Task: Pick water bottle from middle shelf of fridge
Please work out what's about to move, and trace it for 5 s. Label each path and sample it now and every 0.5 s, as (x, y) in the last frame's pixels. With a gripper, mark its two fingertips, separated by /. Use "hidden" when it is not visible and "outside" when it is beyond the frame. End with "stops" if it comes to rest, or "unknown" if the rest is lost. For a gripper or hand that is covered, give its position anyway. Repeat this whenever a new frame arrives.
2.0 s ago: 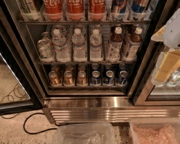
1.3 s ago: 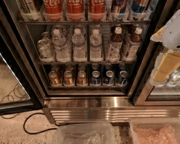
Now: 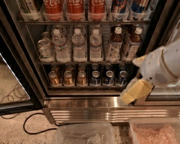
robot gripper with yellow fingers: (121, 103)/(132, 61) (91, 105)/(112, 70) (78, 101)/(102, 69) (73, 93)/(97, 63) (69, 88)/(96, 61) (67, 85)/(95, 61) (64, 82)/(95, 61) (62, 79)/(94, 61) (61, 77)/(90, 61) (61, 72)/(82, 62) (64, 68)/(82, 61)

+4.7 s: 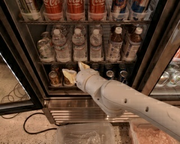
robot gripper with yellow fingers: (62, 69)/(79, 62) (65, 67)/(83, 61) (68, 63)/(86, 58) (69, 58)/(87, 52) (66, 58)/(86, 51) (66, 60)/(86, 53) (67, 59)/(87, 53) (68, 57)/(87, 51) (70, 54)/(89, 49) (69, 51)/(88, 47) (69, 49)/(87, 45)

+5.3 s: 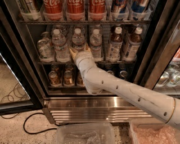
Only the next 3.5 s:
clear water bottle with white cap: (79, 45) (79, 45) (78, 46) (78, 45) (77, 43) (76, 43) (74, 42) (69, 46)
clear water bottle with white cap: (80, 36) (77, 36) (75, 36) (75, 36) (76, 36) (78, 37) (81, 40) (80, 43)
robot gripper with yellow fingers: (69, 47)/(87, 44) (71, 47)/(86, 44) (71, 48)/(85, 44) (70, 47)/(85, 43) (70, 46)/(85, 41) (68, 45)/(83, 40) (66, 45)/(81, 40) (60, 51)/(77, 44)

